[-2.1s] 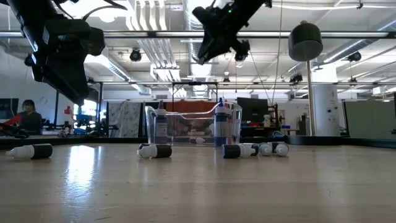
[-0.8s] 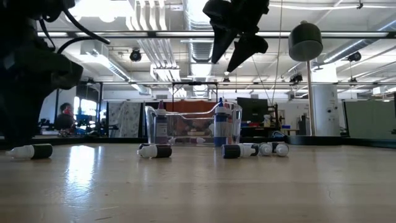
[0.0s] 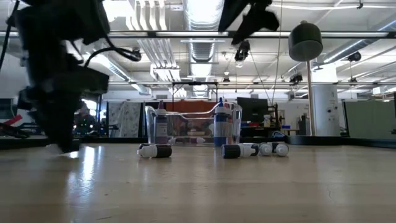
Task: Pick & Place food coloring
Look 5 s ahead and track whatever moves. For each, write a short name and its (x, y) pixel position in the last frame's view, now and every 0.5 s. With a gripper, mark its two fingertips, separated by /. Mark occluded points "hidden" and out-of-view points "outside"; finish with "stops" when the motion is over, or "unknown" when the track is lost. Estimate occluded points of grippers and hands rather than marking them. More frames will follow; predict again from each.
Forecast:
small green food coloring bottle: (63, 147) (171, 58) (179, 141) (177, 141) (175, 141) stops
small dark food coloring bottle: (272, 147) (272, 147) (272, 147) (272, 147) (272, 147) (272, 147) (272, 147) (266, 147) (231, 145) (196, 142) (191, 142)
robot's left gripper: (66, 152)/(67, 152) (172, 59)/(173, 59) (178, 70)/(183, 69) (130, 69)/(130, 65) (93, 87)/(95, 79) (94, 95)/(95, 88) (94, 96)/(96, 91) (94, 96)/(96, 91) (95, 96)/(96, 91) (73, 99)/(72, 92) outside
robot's right gripper: (220, 35)/(232, 45) (242, 14)/(256, 24) (239, 17)/(254, 27) (273, 60)/(282, 67) (283, 125)/(282, 124) (266, 135)/(266, 135) (267, 154)/(266, 150) (265, 152)/(266, 151) (201, 49)/(206, 52) (201, 42)/(210, 48) (225, 43)/(229, 50)

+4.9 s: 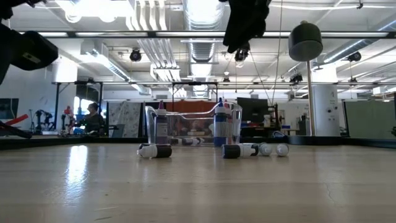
small dark food coloring bottle: (282, 150) (282, 150) (282, 150) (282, 150) (282, 150) (282, 150) (282, 150) (277, 150) stops
robot's left gripper: outside outside outside (116, 85)/(115, 85) (173, 71)/(176, 69) (150, 66)/(152, 61) (114, 85)/(115, 78) (109, 84)/(110, 75) (110, 84)/(111, 75) (108, 87)/(109, 80) (109, 87)/(109, 80)
robot's right gripper: (225, 46)/(229, 52) (231, 40)/(236, 49) (233, 42)/(237, 50) (234, 28)/(241, 34) (237, 18)/(246, 27) (284, 88)/(291, 93) (318, 134)/(296, 128) (309, 152)/(285, 147) (276, 134)/(267, 133) (272, 136)/(294, 140) (272, 164)/(293, 163)

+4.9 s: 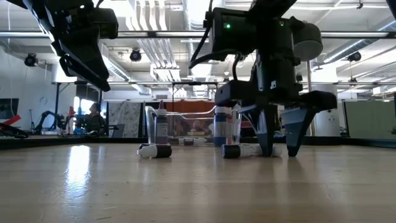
small dark food coloring bottle: (273, 150) (282, 150) (226, 79) (215, 107) (203, 136) (201, 142) stops
small dark food coloring bottle: (153, 150) (153, 150) (153, 150) (153, 150) (153, 150) (151, 150) (148, 150) (140, 149) (181, 72) (190, 110) (197, 140)
robot's left gripper: (109, 87)/(109, 80) (109, 87)/(109, 80) (112, 86)/(113, 80) (114, 86)/(117, 80) (120, 108)/(125, 100) (145, 130)/(153, 127) (150, 150)/(159, 151) (146, 154)/(148, 155) (184, 77)/(186, 77) (196, 74)/(199, 74) (181, 76)/(186, 74)
robot's right gripper: (270, 162)/(293, 161) (278, 157)/(287, 156) (221, 82)/(227, 85) (203, 75)/(212, 80) (215, 72)/(224, 76) (256, 72)/(266, 73) (266, 65)/(277, 68) (263, 66)/(274, 67) (258, 40)/(272, 44) (262, 35)/(277, 39) (275, 50)/(289, 54)

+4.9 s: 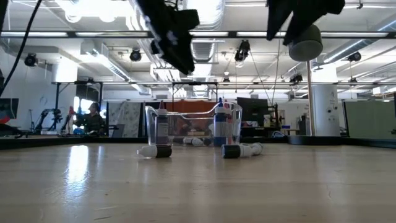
small dark food coloring bottle: (254, 149) (254, 149) (254, 149) (255, 149) (254, 149) (234, 123) (215, 98) (202, 102) (200, 134) (199, 140) (199, 140)
small dark food coloring bottle: (238, 149) (238, 149) (238, 149) (233, 149) (218, 149) (220, 149) stops
robot's left gripper: (188, 72)/(194, 71) (140, 97)/(146, 94) (119, 101)/(127, 96) (120, 101)/(127, 98) (121, 101)/(128, 98) (122, 101)/(128, 98) (123, 101)/(129, 98) (124, 100)/(131, 97) (136, 100)/(144, 93) (141, 129)/(151, 123) (146, 156)/(156, 155)
robot's right gripper: (267, 40)/(282, 44) (268, 97)/(286, 106) (261, 141)/(279, 146) (248, 148)/(265, 151) (247, 150)/(261, 152) (245, 152)/(256, 152) (246, 149)/(249, 149) (198, 71)/(202, 73) (199, 61)/(214, 69) (242, 69)/(257, 73) (263, 84)/(278, 85)

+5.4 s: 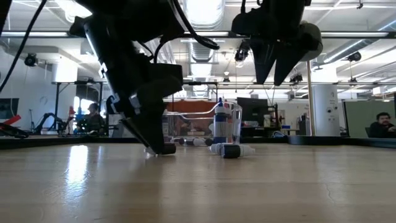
small dark food coloring bottle: (160, 149) (185, 79) (187, 96) (184, 134) (184, 141) stops
small blue food coloring bottle: (238, 151) (238, 151) (238, 151) (238, 151) (238, 151) (235, 151) (230, 152) (216, 134) (188, 87) hidden hidden
robot's left gripper: (159, 154)/(161, 155) (184, 92)/(185, 92) (187, 83)/(192, 81) (168, 64)/(173, 60) (122, 89)/(129, 84) (115, 91)/(122, 85) (115, 90)/(122, 85) (115, 91)/(122, 86) (114, 92)/(121, 87) (121, 88)/(128, 81) (178, 73)/(180, 67)
robot's right gripper: (261, 84)/(276, 85) (254, 57)/(270, 61) (260, 61)/(276, 65) (276, 112)/(273, 111) (269, 138)/(257, 137) (250, 162)/(241, 156) (230, 149)/(227, 148) (242, 159)/(236, 157) (194, 98)/(196, 99) (198, 66)/(206, 71) (236, 53)/(241, 60)

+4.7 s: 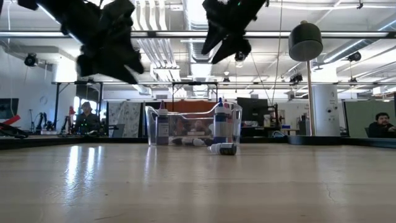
small dark food coloring bottle: (223, 149) (223, 149) (223, 149) (223, 149) (221, 127) (213, 122) (202, 136) (198, 142) stops
robot's left gripper: (135, 82)/(142, 74) (194, 94)/(194, 90) (224, 127)/(222, 129) (219, 149)/(215, 152) (216, 152)/(216, 152) (198, 61)/(199, 61) (174, 61)/(180, 60) (139, 41)/(141, 30) (108, 25)/(104, 6) (100, 13)/outside (93, 42)/(80, 23)
robot's right gripper: (202, 54)/(211, 63) (259, 54)/(262, 60) (278, 55)/(285, 62) (281, 50)/(291, 58) (279, 54)/(290, 61) (271, 51)/(283, 56) (269, 50)/(281, 56) (280, 48)/(289, 55) (313, 47)/(324, 60) outside/(286, 3) (309, 11)/(300, 35)

